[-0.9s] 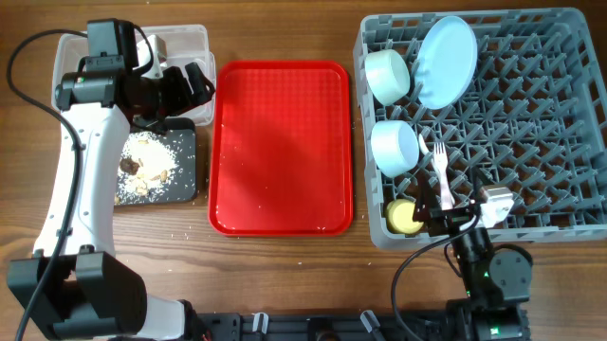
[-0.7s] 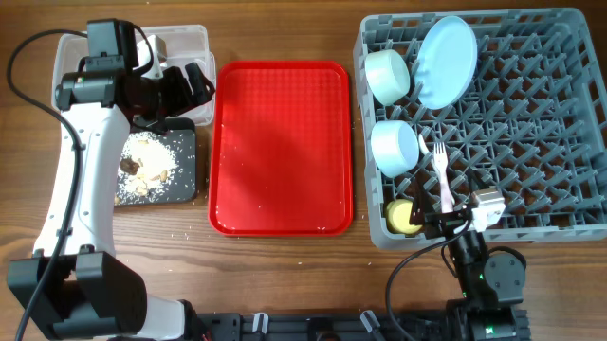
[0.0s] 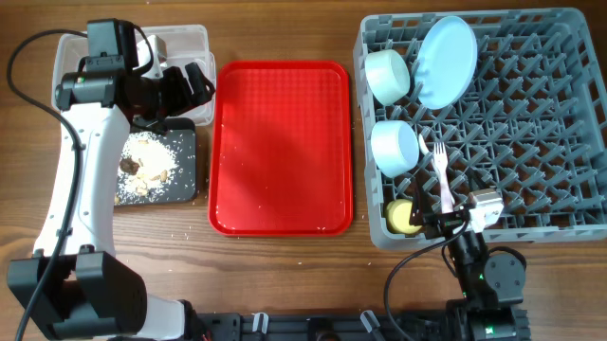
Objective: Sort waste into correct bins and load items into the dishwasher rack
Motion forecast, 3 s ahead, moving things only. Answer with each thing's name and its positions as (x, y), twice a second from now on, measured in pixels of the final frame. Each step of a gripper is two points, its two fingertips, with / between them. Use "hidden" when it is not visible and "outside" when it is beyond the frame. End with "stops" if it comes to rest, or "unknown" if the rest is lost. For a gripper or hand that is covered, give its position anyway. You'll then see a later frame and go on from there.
robot's left gripper: (172, 108)/(213, 89) (160, 68)/(211, 65) (153, 165)/(205, 168) (153, 168)/(207, 175) (156, 168)/(208, 176) (166, 179)/(214, 183) (166, 179)/(214, 183)

